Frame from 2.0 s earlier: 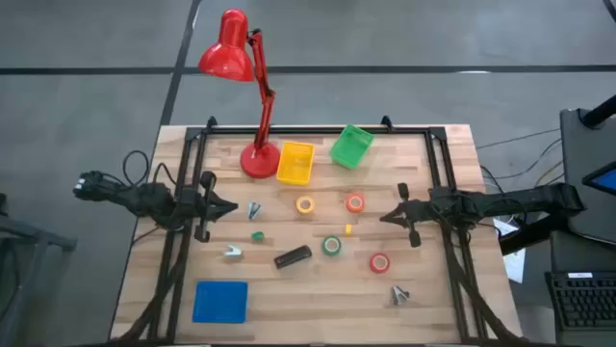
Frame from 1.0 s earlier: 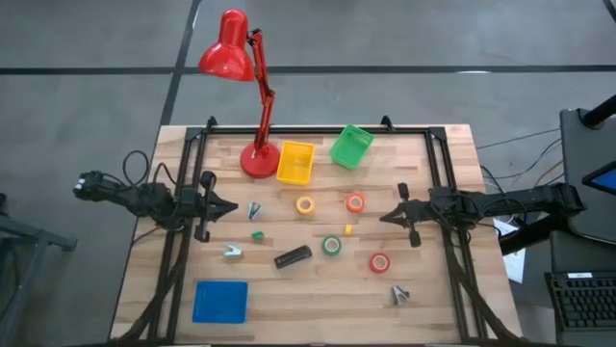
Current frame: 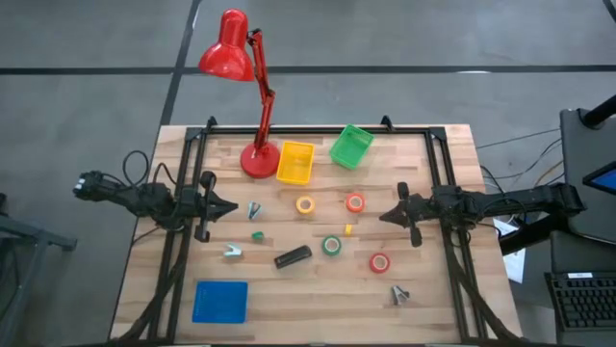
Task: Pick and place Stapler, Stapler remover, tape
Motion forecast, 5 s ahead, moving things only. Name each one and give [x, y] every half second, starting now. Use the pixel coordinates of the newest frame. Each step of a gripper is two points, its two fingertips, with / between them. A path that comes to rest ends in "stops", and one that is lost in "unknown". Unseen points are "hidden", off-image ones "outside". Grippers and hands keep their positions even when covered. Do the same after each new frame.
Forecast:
red tape roll: [379, 262] [379, 262] [379, 262] [379, 262] [379, 262] [379, 262] [376, 258] [362, 246] [350, 215] [352, 162] [355, 140]
robot's right gripper: [379, 219]/[379, 219] [388, 231]/[388, 231] [380, 259]/[379, 256] [380, 255]/[381, 243] [380, 258]/[382, 247] [380, 257]/[381, 250] [379, 252]/[379, 250] [362, 239]/[363, 237] [349, 208]/[350, 205] [353, 155]/[354, 153] [359, 133]/[361, 131]

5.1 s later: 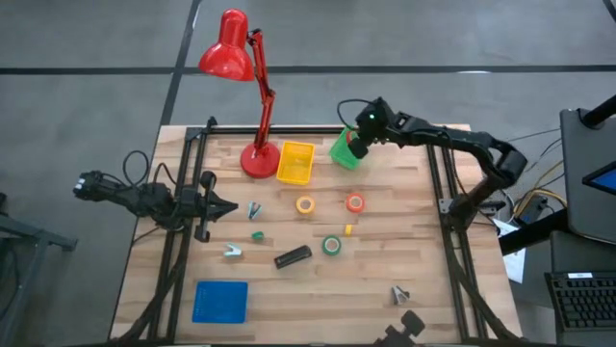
red tape roll: [355, 138] [353, 139] [356, 138] hidden hidden hidden [352, 152] stops
orange tape roll: [355, 201] [355, 201] [355, 201] [355, 201] [355, 201] [355, 201] [355, 201] [355, 201] [355, 201] [354, 190] [352, 171]
robot's right gripper: [358, 134]/[359, 132] [355, 137]/[356, 136] [358, 136]/[360, 135] [357, 138]/[360, 136] [355, 140]/[360, 134] [347, 168]/[350, 161] [353, 188]/[355, 181] [353, 210]/[354, 203] [354, 214]/[354, 208] [354, 212]/[354, 210] [342, 199]/[342, 197]

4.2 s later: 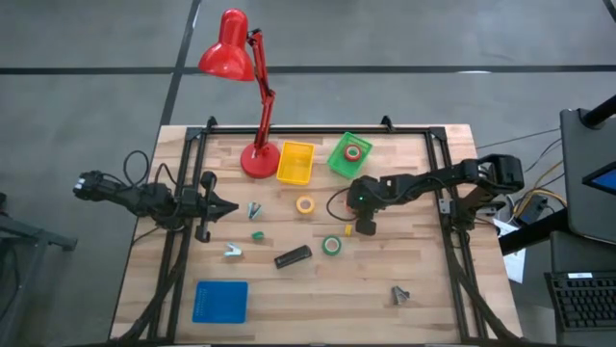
orange tape roll: [355, 201] [353, 183] [352, 164] [353, 147] stops
robot's right gripper: [354, 213]/[354, 209] [352, 211]/[352, 209] [339, 182]/[339, 180] [349, 149]/[350, 147] [350, 152]/[351, 150] [349, 154]/[350, 152] [349, 154]/[350, 151] [348, 152]/[351, 148] [342, 161]/[345, 155] [338, 195]/[339, 189] [332, 231]/[331, 225]

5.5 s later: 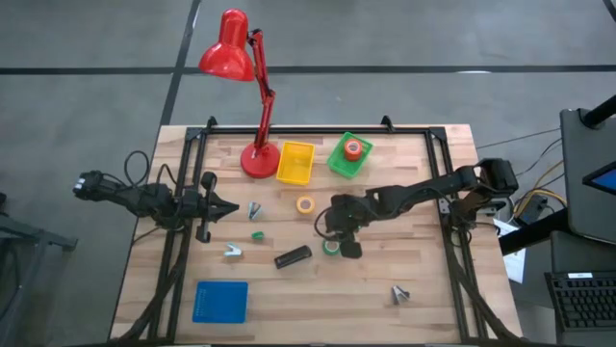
green tape roll: [331, 245] [332, 244] [332, 242] [330, 238] [325, 219] [337, 169] [347, 153] [350, 156] [350, 160] stops
robot's right gripper: [328, 240]/[327, 233] [331, 237]/[330, 227] [333, 238]/[333, 229] [331, 237]/[331, 232] [322, 215]/[322, 212] [336, 162]/[337, 159] [349, 148]/[350, 146] [349, 153]/[351, 151] [350, 158]/[351, 156] stops

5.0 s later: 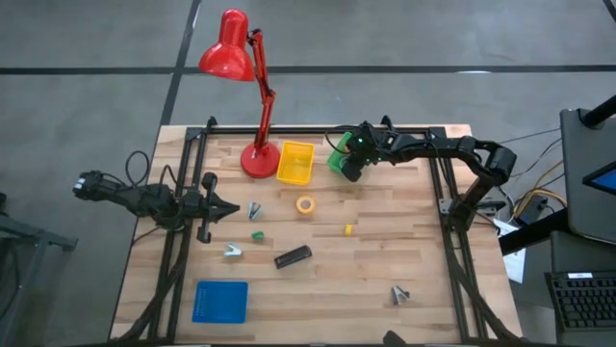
yellow tape roll: [305, 204] [305, 204] [305, 204] [305, 204] [305, 204] [305, 204] [311, 200] [322, 189] [334, 178] hidden hidden
robot's right gripper: [348, 160]/[351, 156] [339, 162]/[343, 155] [321, 196]/[322, 190] [311, 214]/[311, 207] [306, 219]/[305, 209] [306, 217]/[305, 211] [309, 216]/[309, 214] [316, 209]/[315, 207] [332, 180]/[333, 178] [344, 163]/[345, 160] [341, 161]/[342, 159]

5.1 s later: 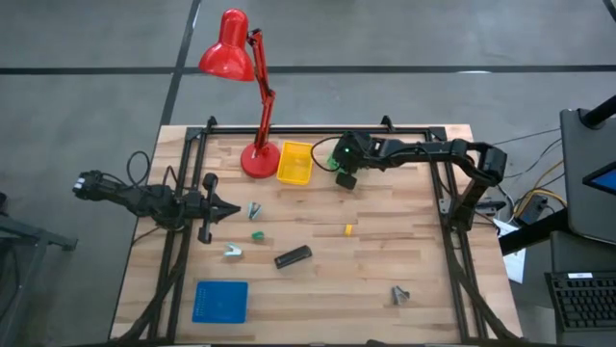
robot's left gripper: [241, 210]/[241, 211] [241, 210]/[241, 211] [241, 210]/[241, 211] [241, 210]/[241, 211] [241, 210]/[241, 211] [241, 210]/[241, 211] [241, 210]/[241, 211] [241, 209]/[241, 210] [232, 176]/[232, 176] [252, 180]/[254, 182] [251, 179]/[260, 183]
robot's right gripper: [341, 161]/[341, 159] [341, 163]/[342, 161] [340, 164]/[341, 162] [338, 166]/[341, 159] [337, 162]/[341, 153] [343, 186]/[345, 181] [362, 199]/[362, 198] [374, 195]/[374, 195] [374, 200]/[374, 200] stops

